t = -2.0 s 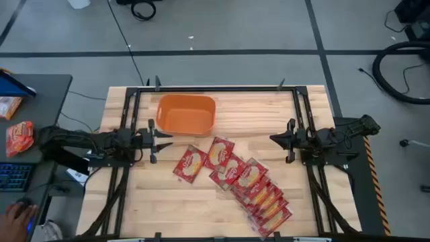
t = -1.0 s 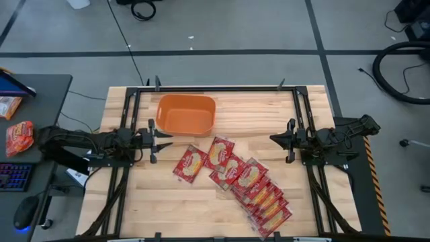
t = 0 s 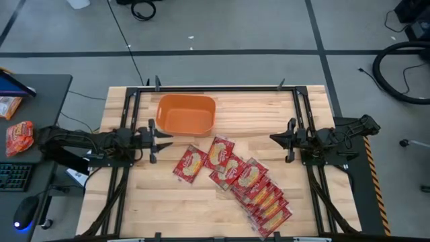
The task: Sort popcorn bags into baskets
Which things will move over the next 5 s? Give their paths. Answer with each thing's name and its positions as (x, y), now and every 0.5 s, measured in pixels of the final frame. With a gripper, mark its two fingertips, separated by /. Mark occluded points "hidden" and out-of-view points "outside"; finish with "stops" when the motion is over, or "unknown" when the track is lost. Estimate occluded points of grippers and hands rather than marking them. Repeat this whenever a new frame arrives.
robot's left gripper: (173, 137)/(174, 143) (172, 134)/(172, 139) (172, 135)/(172, 139) (171, 130)/(171, 136) (172, 128)/(173, 134) (176, 131)/(176, 140) (178, 153)/(179, 161) (176, 158)/(178, 164) stops
robot's right gripper: (270, 136)/(270, 135) (288, 116)/(288, 115) (286, 113)/(285, 112) (266, 122)/(267, 121) (245, 147)/(246, 141) (231, 157)/(232, 148) (216, 163)/(215, 154) (206, 168)/(203, 160) (203, 171)/(199, 165) (197, 170)/(195, 166) (197, 173)/(195, 169)

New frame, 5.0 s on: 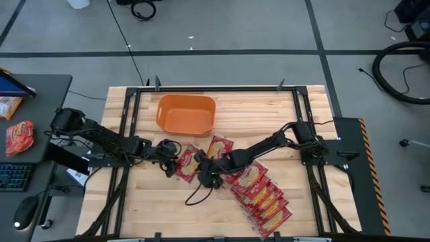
red popcorn bag: (189, 163) (188, 163) (187, 163) (189, 162) (190, 161) (189, 152) (183, 131) (184, 108) (187, 124) stops
robot's left gripper: (178, 158)/(181, 165) (179, 158)/(181, 164) (179, 158)/(182, 164) (184, 157)/(186, 164) (182, 153)/(182, 161) (177, 145)/(177, 154) (169, 130)/(170, 139) (166, 125)/(168, 134) (172, 130)/(174, 139) (180, 144)/(182, 152) (184, 153)/(186, 161)
robot's right gripper: (197, 173)/(195, 169) (198, 173)/(195, 167) (196, 168)/(194, 166) (196, 167)/(196, 167) (195, 164)/(195, 164) (191, 155)/(191, 155) (184, 133)/(184, 133) (187, 110)/(187, 110) (189, 123)/(189, 116) (205, 145)/(203, 137) (222, 156)/(219, 149)

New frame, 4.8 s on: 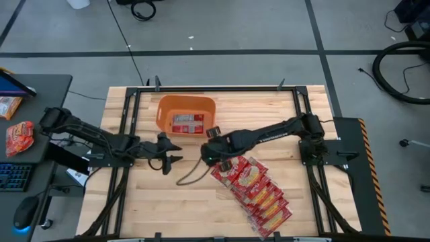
red popcorn bag: (230, 169) (230, 169) (230, 169) (230, 168) (223, 165) (211, 160) (201, 153) (197, 141) (193, 128) (191, 121) (191, 122)
red popcorn bag: (220, 151) (220, 151) (220, 151) (220, 151) (219, 149) (216, 146) stops
red popcorn bag: (249, 176) (249, 176) (249, 176) (249, 176) (247, 173) (243, 169) (241, 166) stops
robot's left gripper: (182, 150)/(184, 158) (188, 156)/(189, 164) (197, 160)/(198, 168) (195, 159)/(196, 168) (195, 159)/(195, 169) (188, 156)/(188, 166) (182, 147)/(182, 158) (176, 141)/(176, 152) (175, 143)/(175, 153) (176, 144)/(177, 154) (184, 150)/(185, 160)
robot's right gripper: (214, 153)/(211, 145) (234, 157)/(231, 150) (242, 177)/(238, 170) (239, 175)/(237, 170) (238, 171)/(237, 171) (224, 171)/(224, 171) (207, 151)/(207, 151) (200, 124)/(200, 124) (195, 114)/(195, 113) (195, 123)/(195, 116) (209, 150)/(207, 143)

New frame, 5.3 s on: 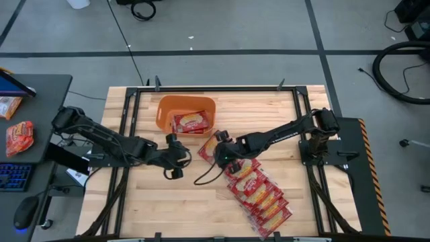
red popcorn bag: (216, 147) (216, 147) (215, 147) (210, 142) (199, 132) (187, 122) (189, 117) stops
robot's left gripper: (189, 150)/(191, 159) (190, 151)/(191, 160) (190, 151)/(191, 160) (190, 160)/(189, 170) (180, 165)/(177, 176) (178, 164)/(176, 175) (178, 153)/(179, 164) (182, 149)/(184, 159) (191, 149)/(193, 158) (196, 148)/(197, 157) (193, 154)/(194, 164)
robot's right gripper: (220, 156)/(217, 150) (223, 155)/(220, 149) (224, 154)/(222, 151) (214, 154)/(214, 154) (198, 144)/(198, 144) (192, 114)/(192, 113) (196, 118)/(197, 112) (212, 152)/(210, 145) (240, 175)/(237, 168) (247, 175)/(246, 169) (243, 171)/(243, 170)

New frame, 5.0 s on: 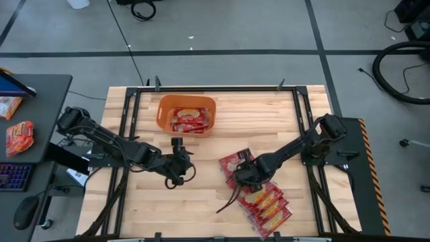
red popcorn bag: (237, 163) (208, 159) (188, 131) (182, 112) (189, 116) stops
robot's left gripper: (193, 154)/(194, 164) (186, 154)/(186, 164) (181, 156)/(181, 167) (181, 149)/(182, 159) (181, 148)/(182, 159) (181, 150)/(182, 160) (187, 152)/(189, 162) (196, 157)/(197, 166) (196, 154)/(197, 163) stops
robot's right gripper: (243, 171)/(243, 170) (217, 159)/(217, 159) (196, 131)/(196, 131) (192, 113)/(192, 113) (191, 114)/(192, 111) (204, 136)/(204, 128) (235, 167)/(232, 159) (250, 179)/(248, 171) (256, 184)/(253, 177) (251, 186)/(248, 179) (251, 184)/(250, 179)

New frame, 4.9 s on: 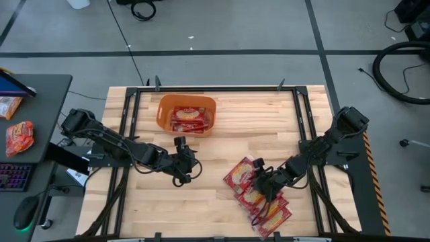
red popcorn bag: (243, 175) (242, 170) (226, 171) (221, 171) (218, 168) (212, 155) (203, 129) (192, 115) (188, 115) stops
red popcorn bag: (255, 192) (254, 191) (250, 186) stops
robot's left gripper: (197, 152)/(198, 161) (197, 152)/(198, 161) (208, 161)/(207, 173) (208, 164)/(208, 174) (208, 167)/(208, 169) (199, 150)/(198, 152) (192, 126)/(192, 127) (180, 107)/(180, 109) (172, 104)/(176, 110) (186, 131)/(187, 137) (188, 131)/(190, 138)
robot's right gripper: (252, 185)/(250, 179) (248, 179)/(248, 178) (231, 174)/(231, 174) (223, 172)/(223, 171) (221, 173)/(221, 170) (238, 155)/(239, 146) (237, 161)/(238, 153) (235, 162)/(235, 154) (234, 161)/(235, 153) (242, 163)/(242, 155) (244, 166)/(244, 158)

